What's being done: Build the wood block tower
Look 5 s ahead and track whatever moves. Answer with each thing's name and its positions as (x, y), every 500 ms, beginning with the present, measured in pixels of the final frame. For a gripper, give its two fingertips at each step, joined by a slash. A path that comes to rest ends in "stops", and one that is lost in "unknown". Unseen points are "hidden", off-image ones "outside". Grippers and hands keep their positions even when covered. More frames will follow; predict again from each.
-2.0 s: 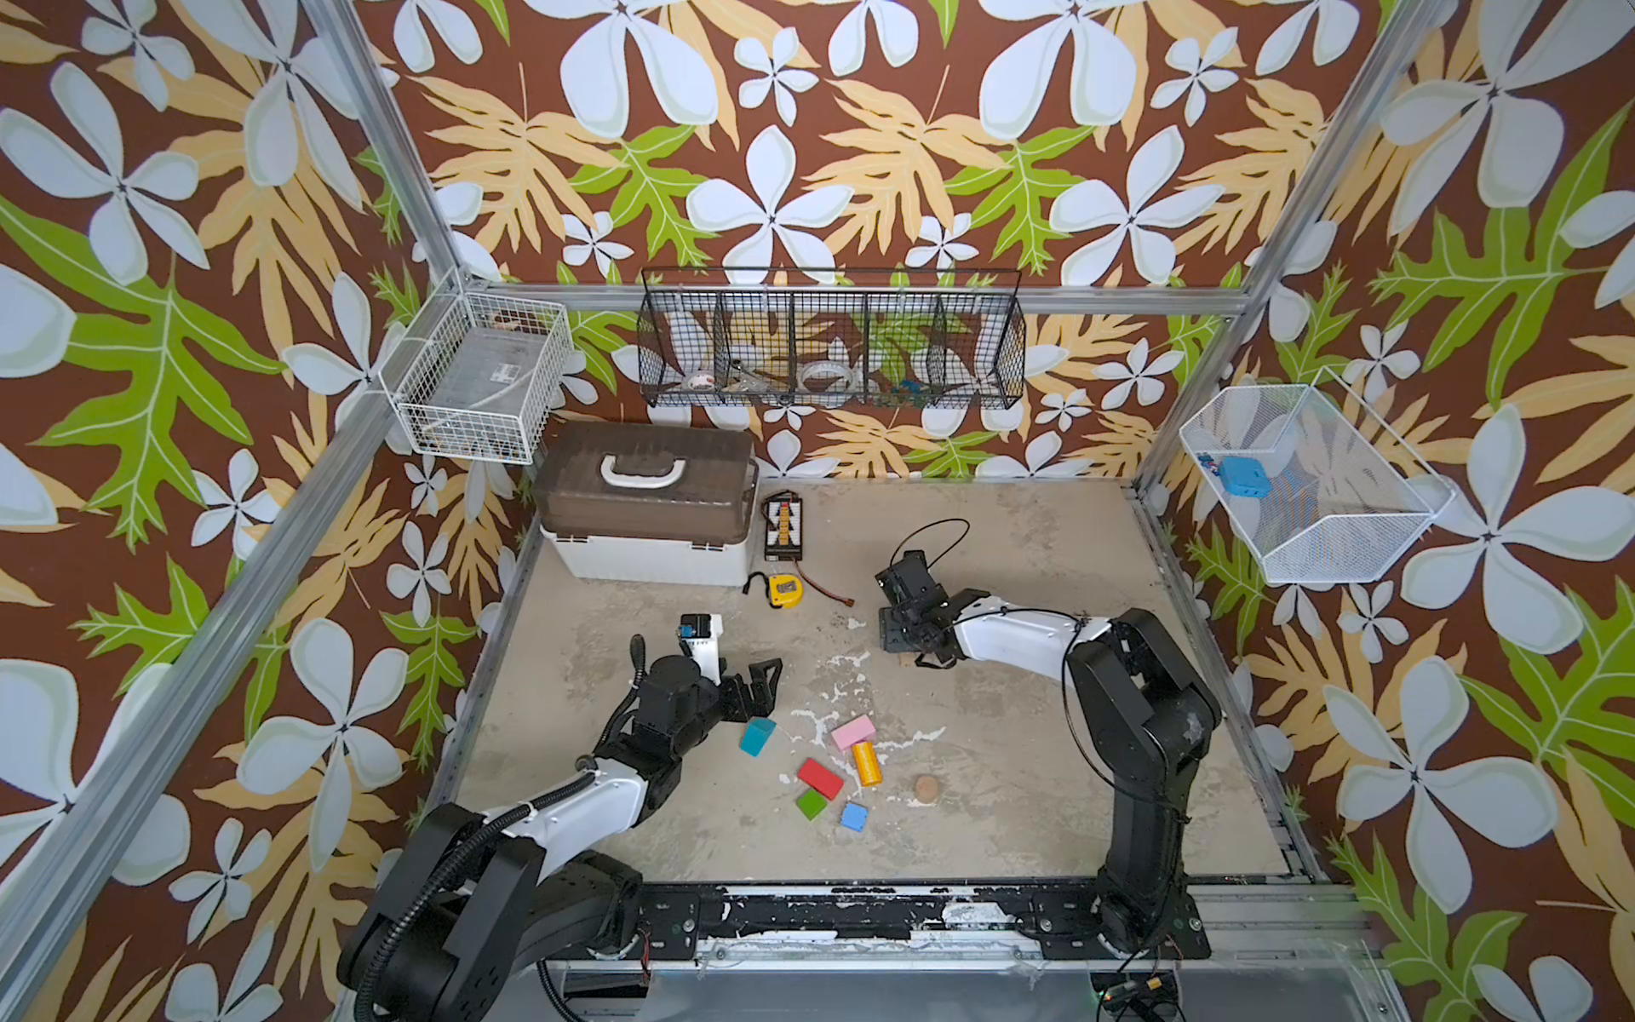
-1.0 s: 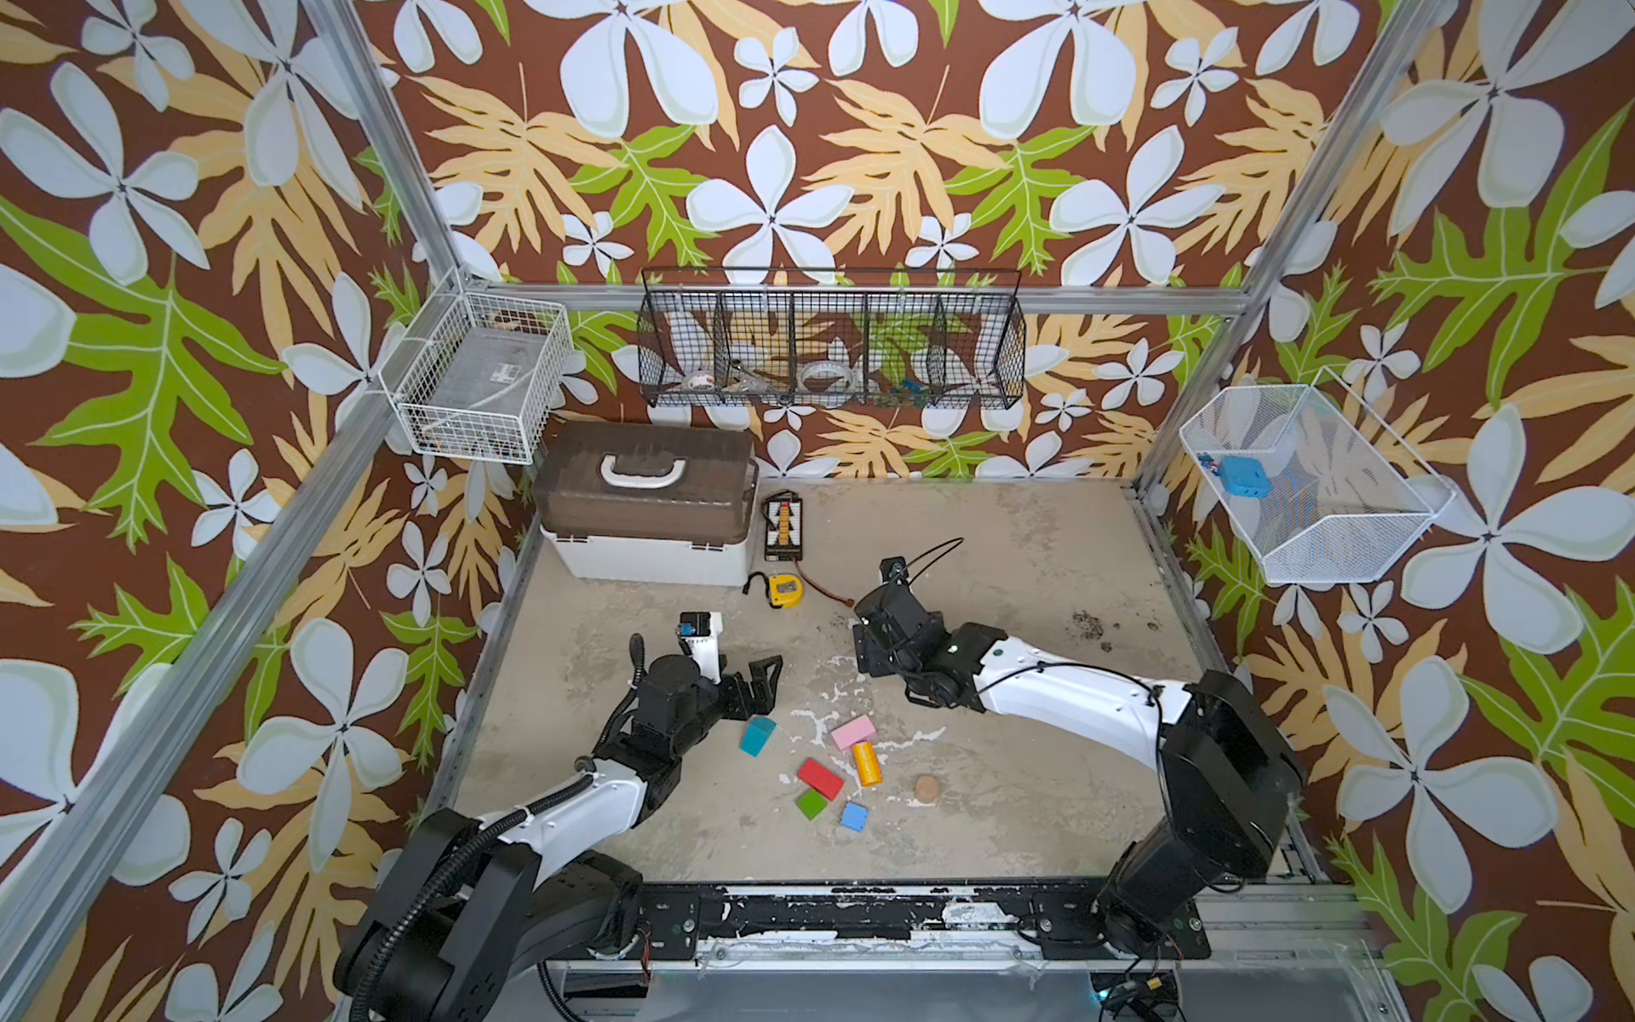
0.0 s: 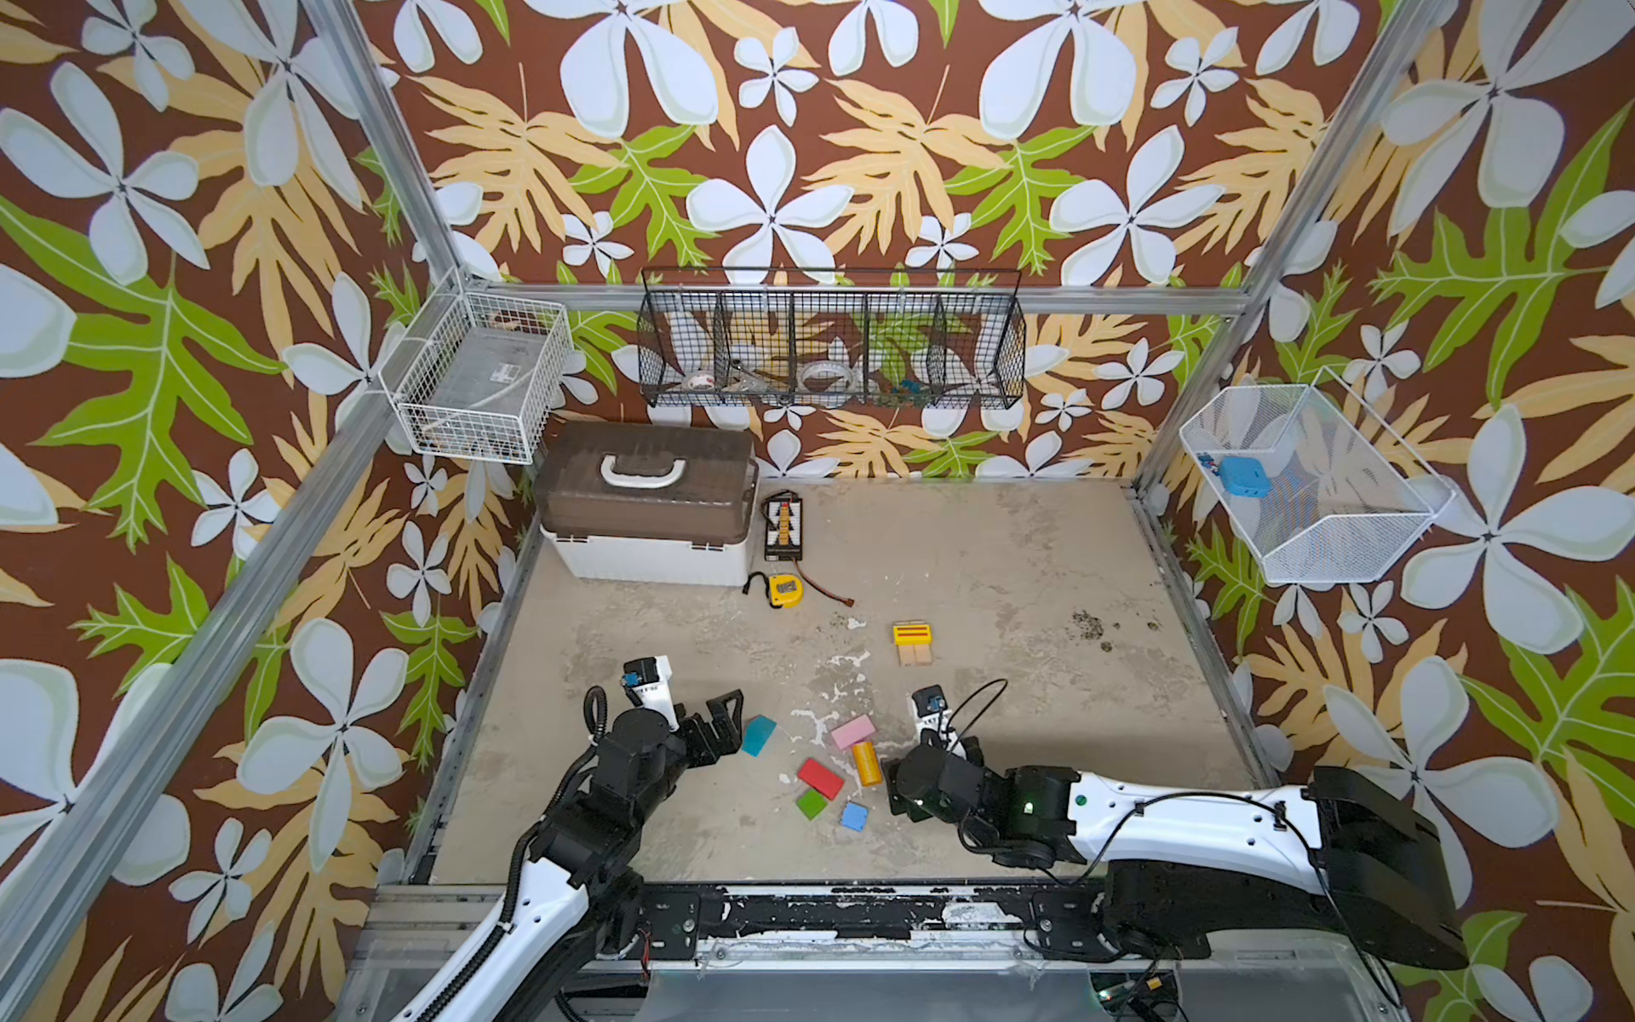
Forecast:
light blue block: (853, 818) (853, 818) hidden (869, 848) stops
robot's right gripper: (882, 765)/(936, 748) (863, 787)/(913, 765) (850, 800)/(901, 776) (857, 792)/(903, 774) (892, 766)/(932, 757) (899, 746)/(937, 740) (879, 763)/(936, 745) (868, 758)/(925, 736) (866, 735)/(914, 721) stops

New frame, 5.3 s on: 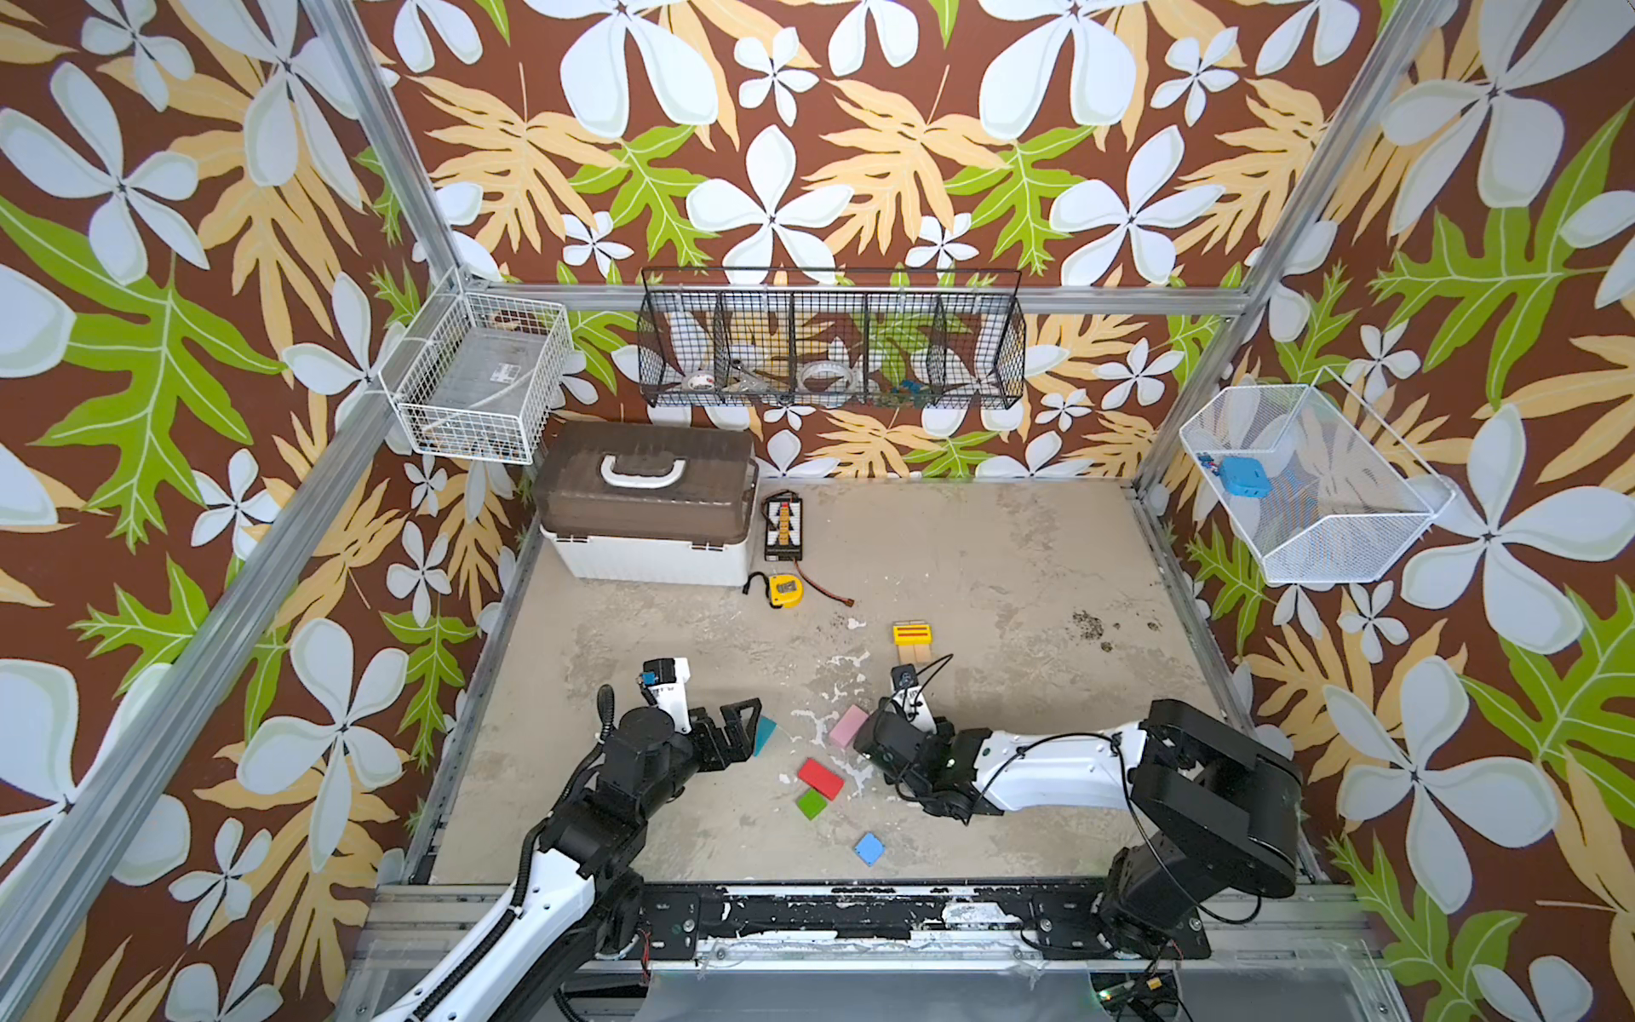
robot's right gripper: (890, 735)/(923, 728) (903, 703)/(939, 699) (910, 620)/(946, 619) (899, 628)/(933, 627) (899, 636)/(931, 634) stops

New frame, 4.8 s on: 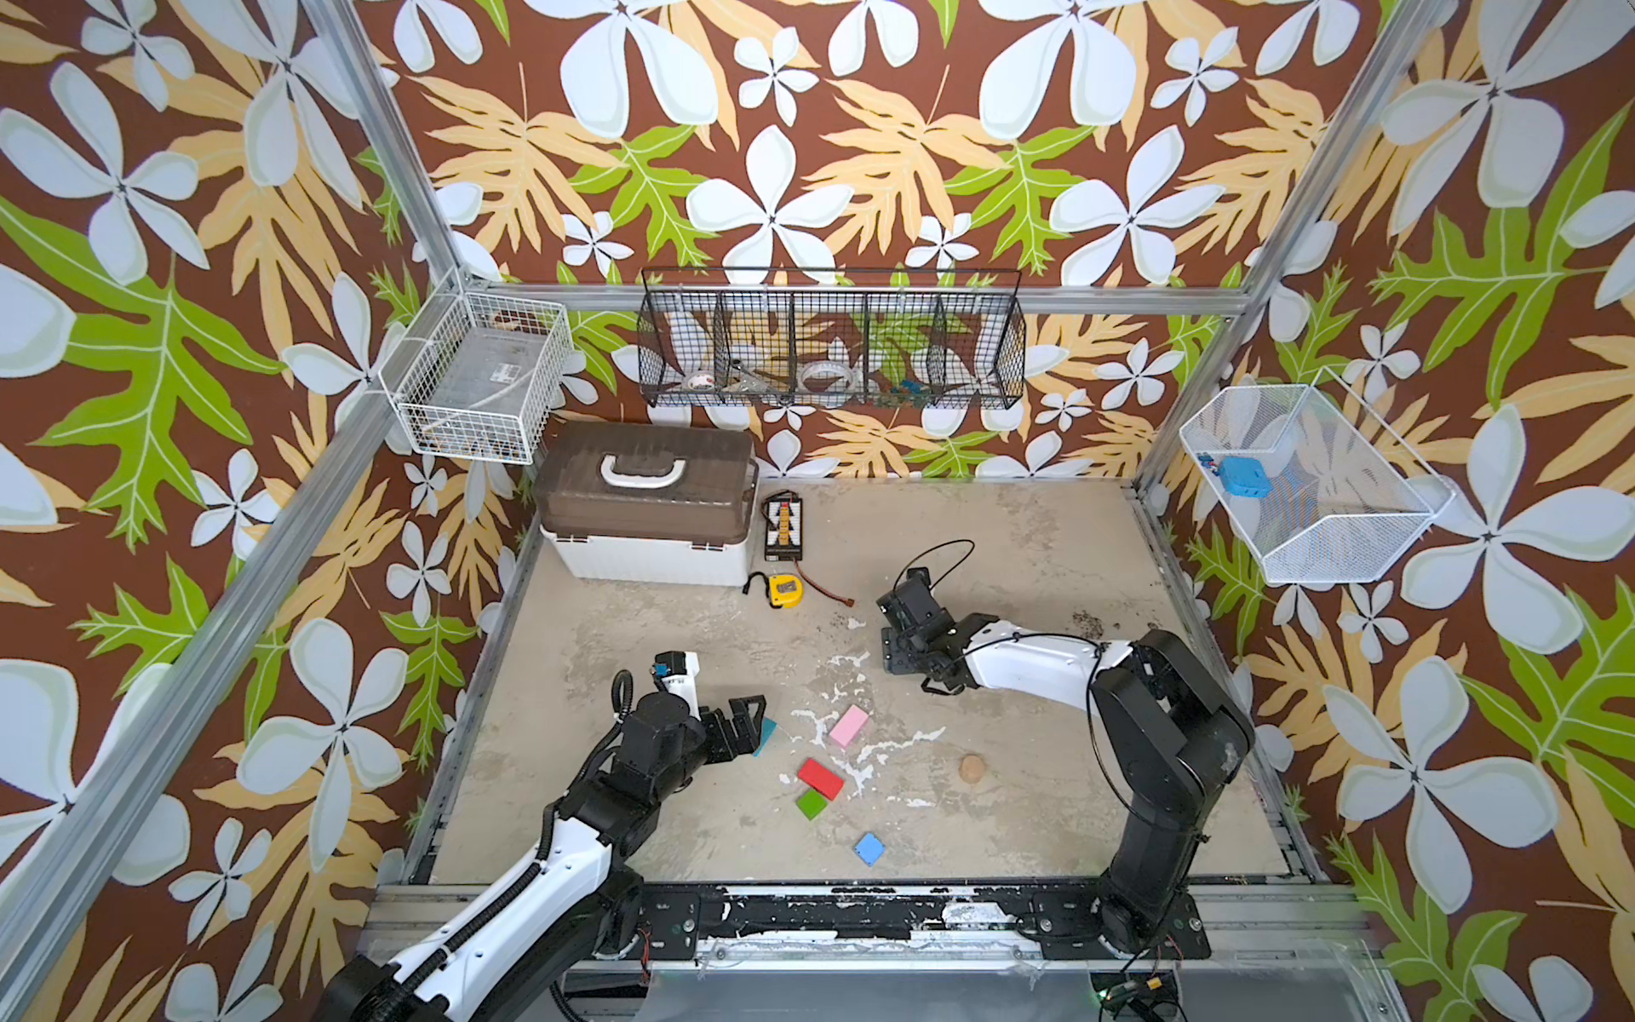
robot's right gripper: (894, 645)/(937, 642) (895, 647)/(930, 644) (894, 644)/(928, 642) (894, 644)/(930, 642) (893, 644)/(935, 641) (894, 643)/(936, 640) (870, 647)/(923, 642) (837, 729)/(885, 714) (831, 730)/(878, 716) (855, 731)/(902, 719) (834, 720)/(891, 707)

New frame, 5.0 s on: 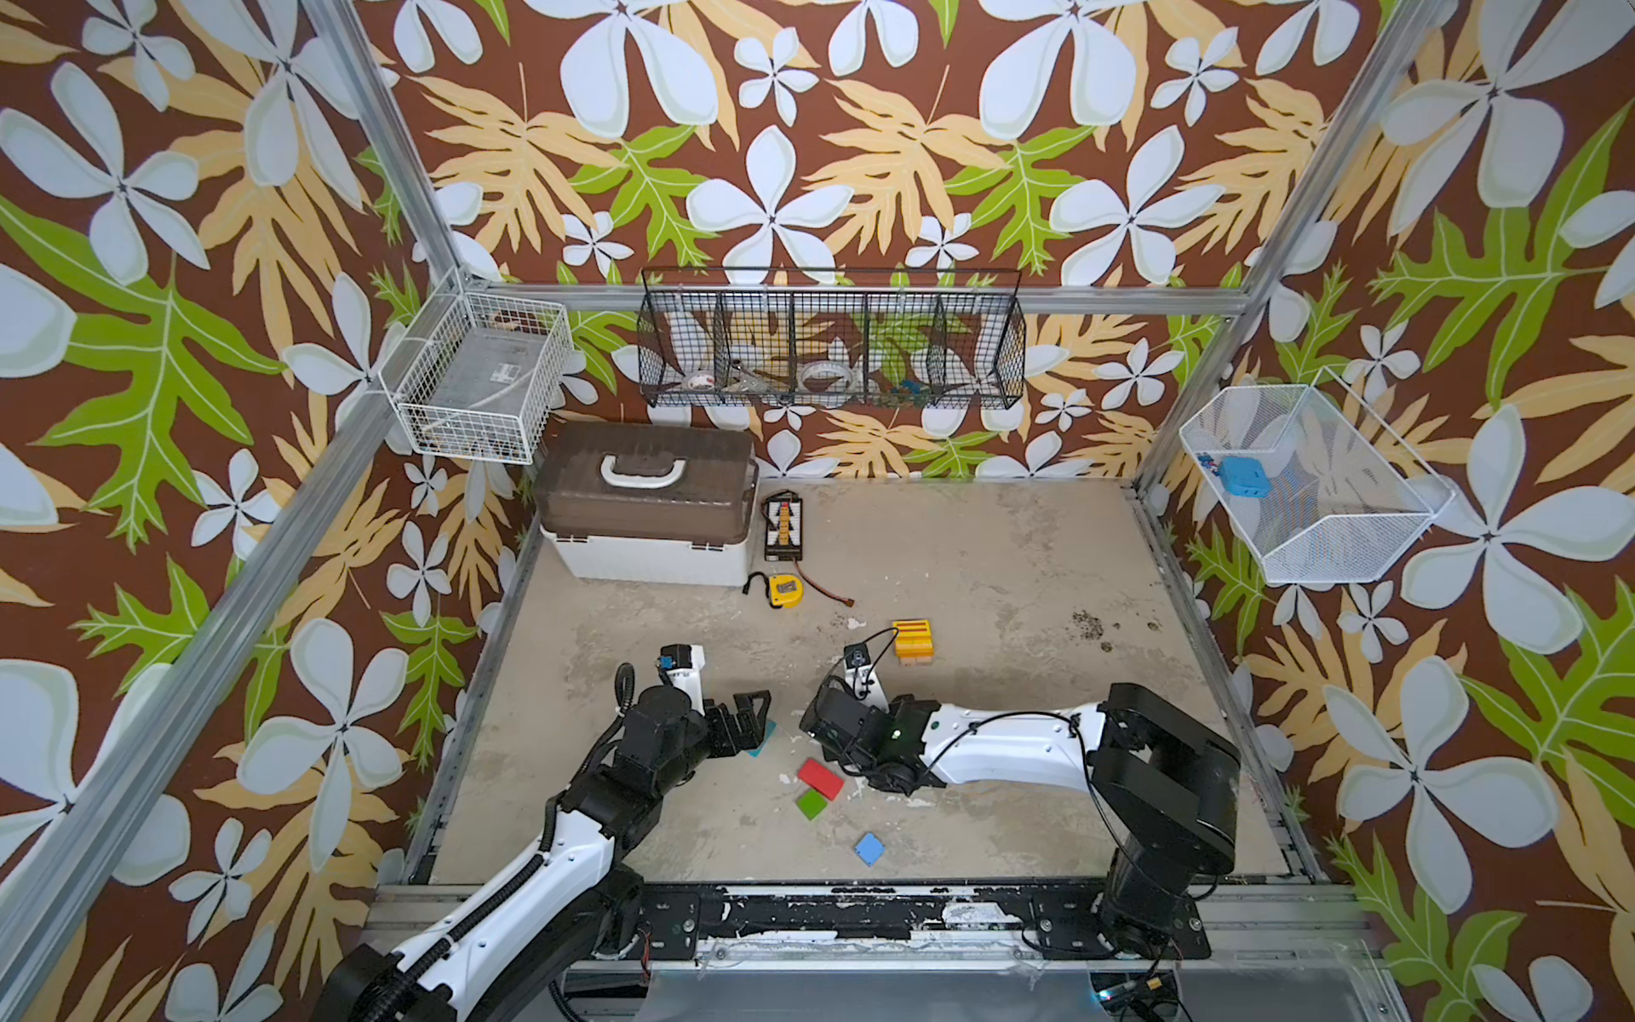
robot's right gripper: (834, 720)/(891, 707) (840, 720)/(892, 708) (865, 725)/(897, 719) (865, 717)/(897, 711) (865, 713)/(881, 710) (886, 704)/(903, 701) (944, 695)/(961, 695) (959, 696)/(977, 697) (935, 653)/(952, 653) (924, 643)/(941, 643) (916, 635)/(931, 634)

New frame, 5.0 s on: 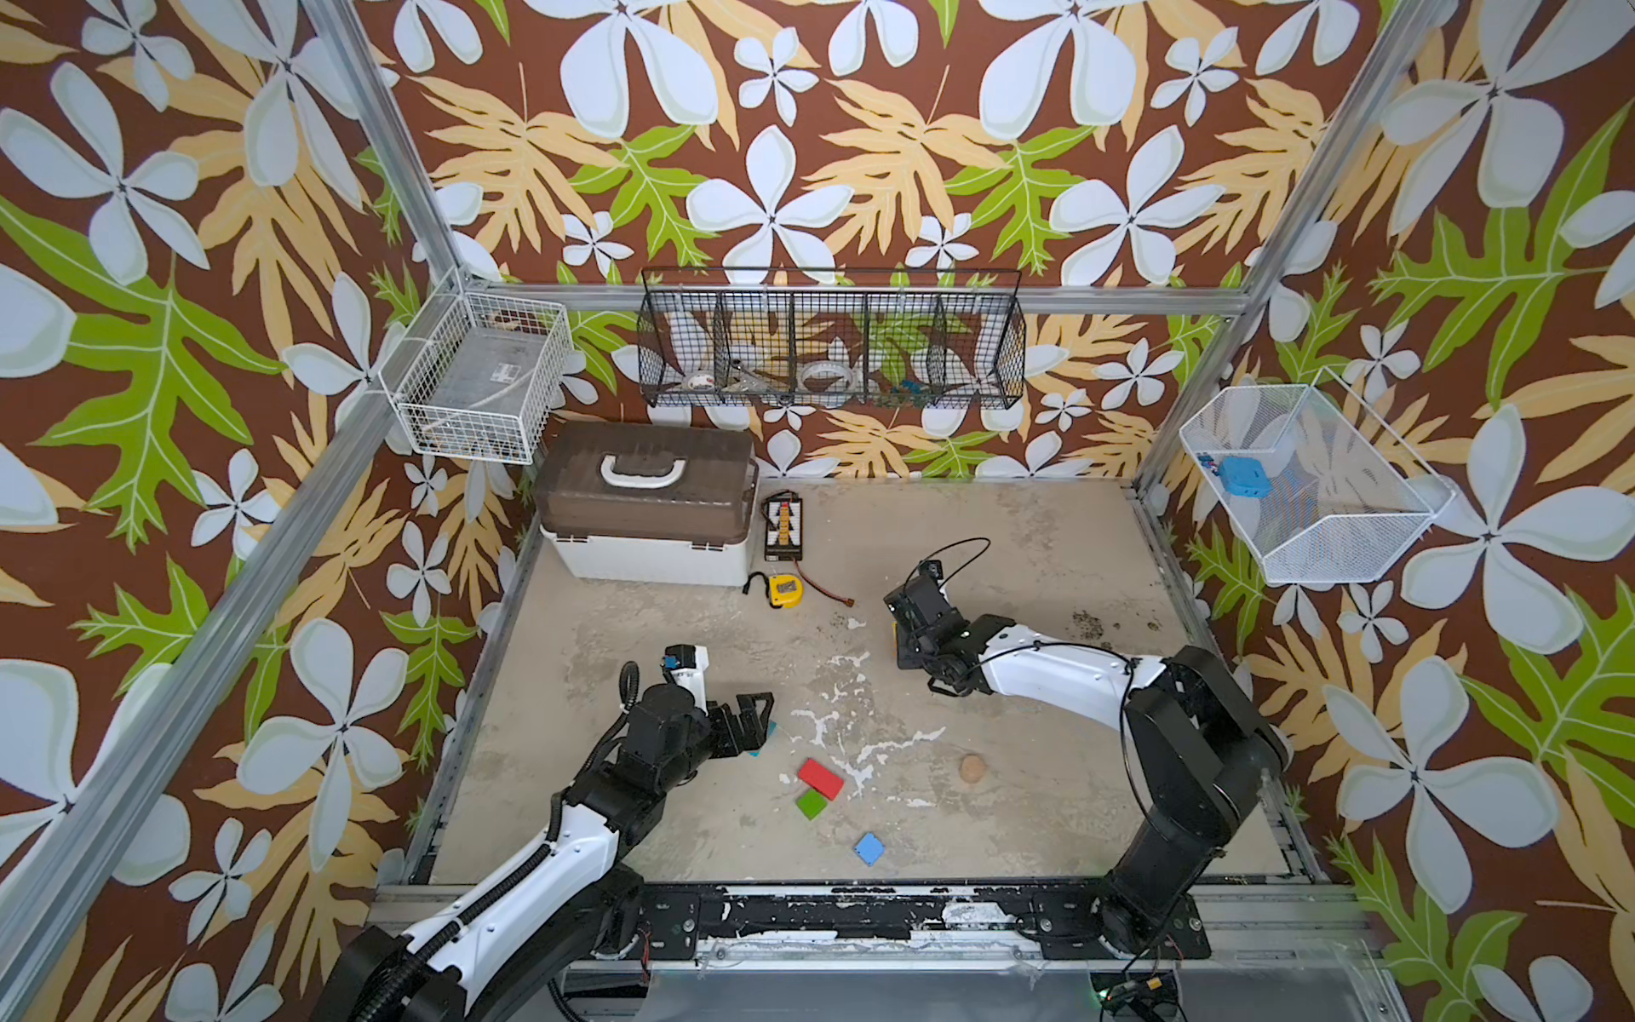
robot's right gripper: (916, 635)/(931, 634) (909, 632)/(924, 631) (915, 635)/(930, 634) (912, 635)/(933, 634) (912, 636)/(935, 634) (915, 634)/(946, 633) (889, 679)/(928, 675) (852, 764)/(887, 745) (827, 767)/(884, 736) (839, 765)/(894, 730) (802, 783)/(839, 747)

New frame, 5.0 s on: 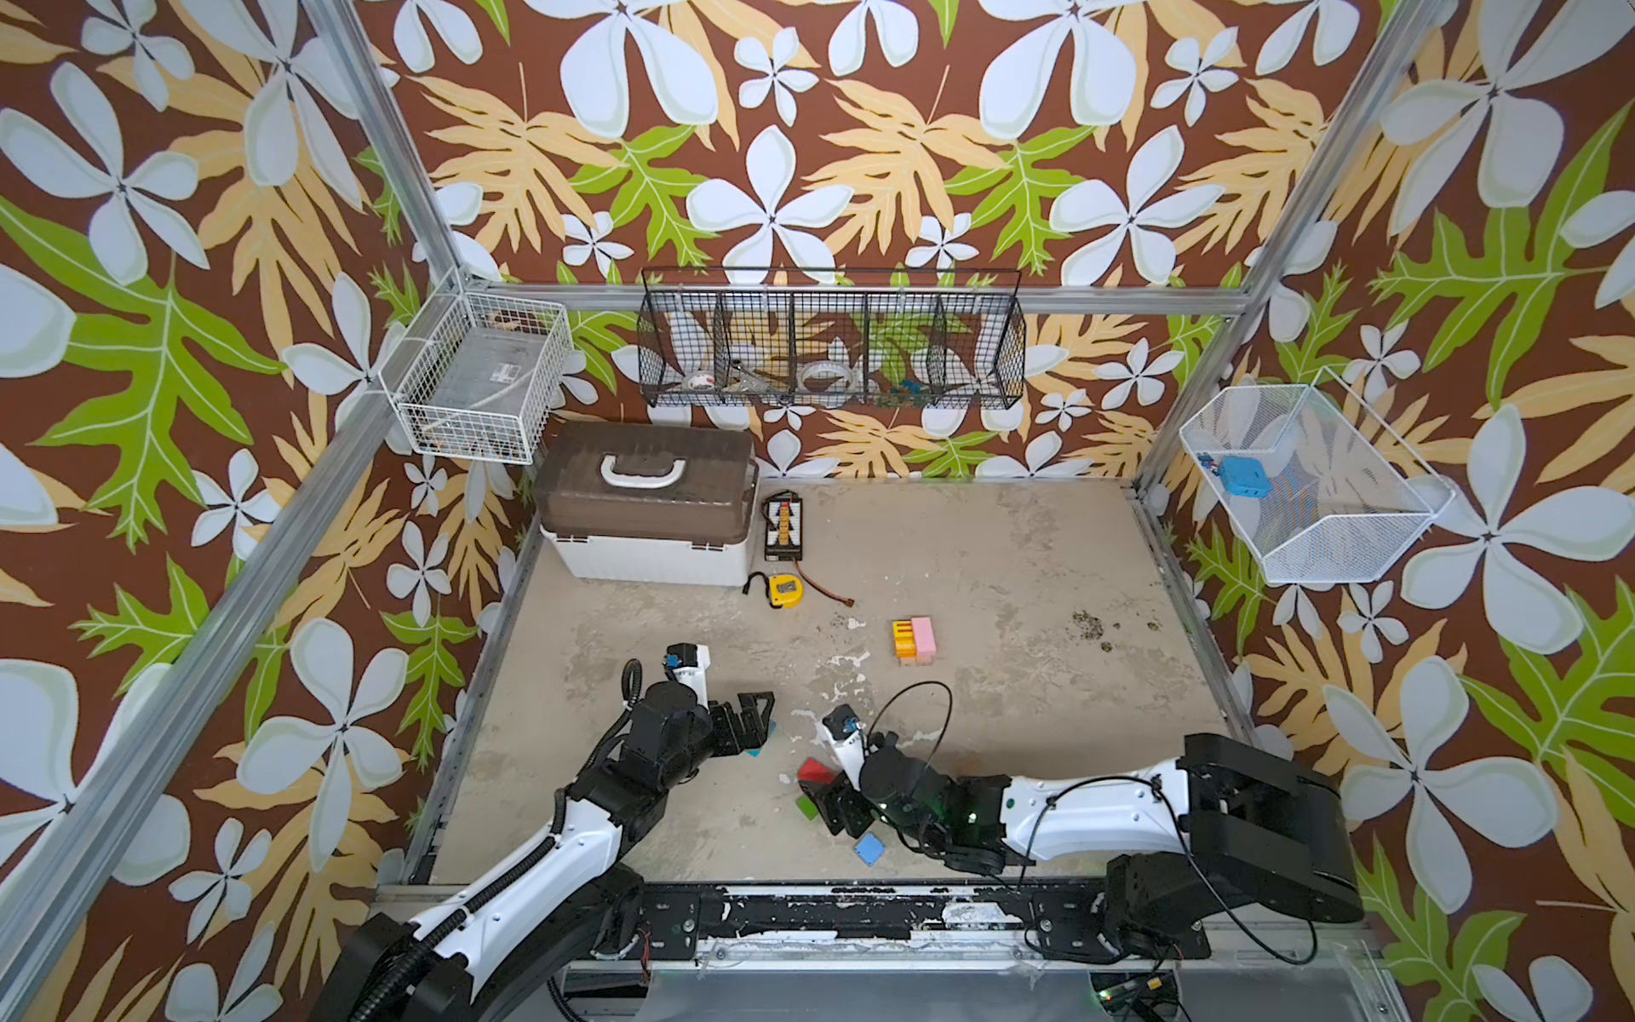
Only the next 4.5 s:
red block: (820, 777) (820, 777) (825, 772) (842, 762) hidden (848, 749) (878, 678) (907, 649) hidden hidden
robot's right gripper: (802, 783)/(839, 747) (799, 788)/(823, 764) (814, 779)/(835, 759) (833, 767)/(854, 752) (842, 758)/(857, 748) (841, 753)/(857, 744) (865, 675)/(883, 670) (901, 652)/(918, 652) (901, 629)/(918, 630) (896, 626)/(912, 625)

